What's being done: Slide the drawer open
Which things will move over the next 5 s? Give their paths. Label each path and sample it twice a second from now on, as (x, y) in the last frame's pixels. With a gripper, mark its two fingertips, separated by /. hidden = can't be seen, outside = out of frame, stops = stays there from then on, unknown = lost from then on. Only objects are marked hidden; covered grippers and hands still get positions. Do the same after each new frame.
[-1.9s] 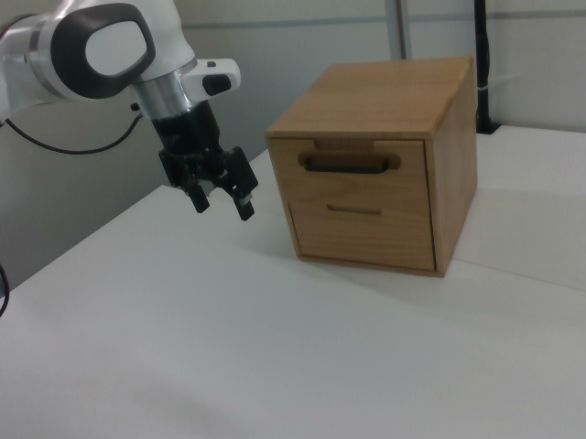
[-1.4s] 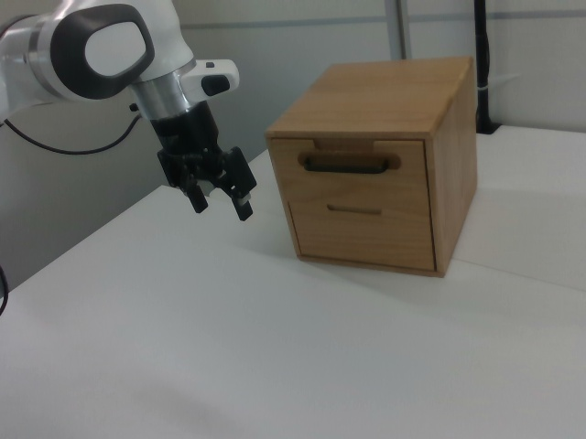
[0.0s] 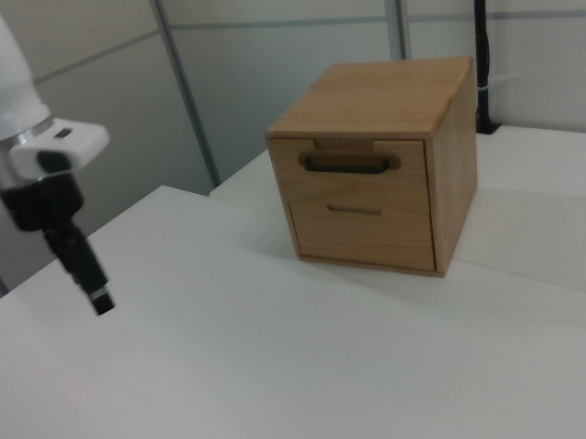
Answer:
gripper: (107, 309)/(87, 281) (134, 295)/(146, 246) (217, 261)/(233, 210) (265, 215)/(277, 167) (315, 201)/(325, 157) (329, 199)/(335, 161) (332, 198)/(335, 167) (334, 191)/(335, 164) (336, 177)/(336, 167) (335, 178)/(335, 170) (320, 199)/(322, 191)

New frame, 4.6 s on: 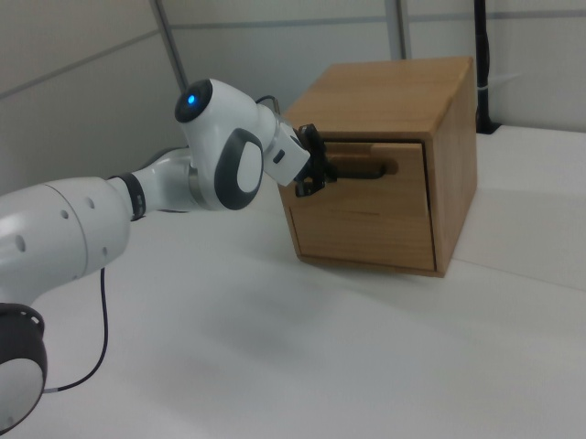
wooden drawer with black handle: (353, 176) (349, 182) (344, 189) (343, 190) (343, 190) (342, 192) (338, 197) (334, 203) (329, 211) (325, 217) (325, 217)
gripper: (333, 181)/(333, 172) (318, 200)/(320, 192) (304, 219)/(306, 212) (314, 194)/(316, 177) (315, 208)/(319, 171) (319, 216)/(321, 196) (320, 212)/(320, 205) (298, 241)/(300, 234) (295, 246)/(297, 240) (293, 240)/(292, 230) (269, 248)/(252, 227)

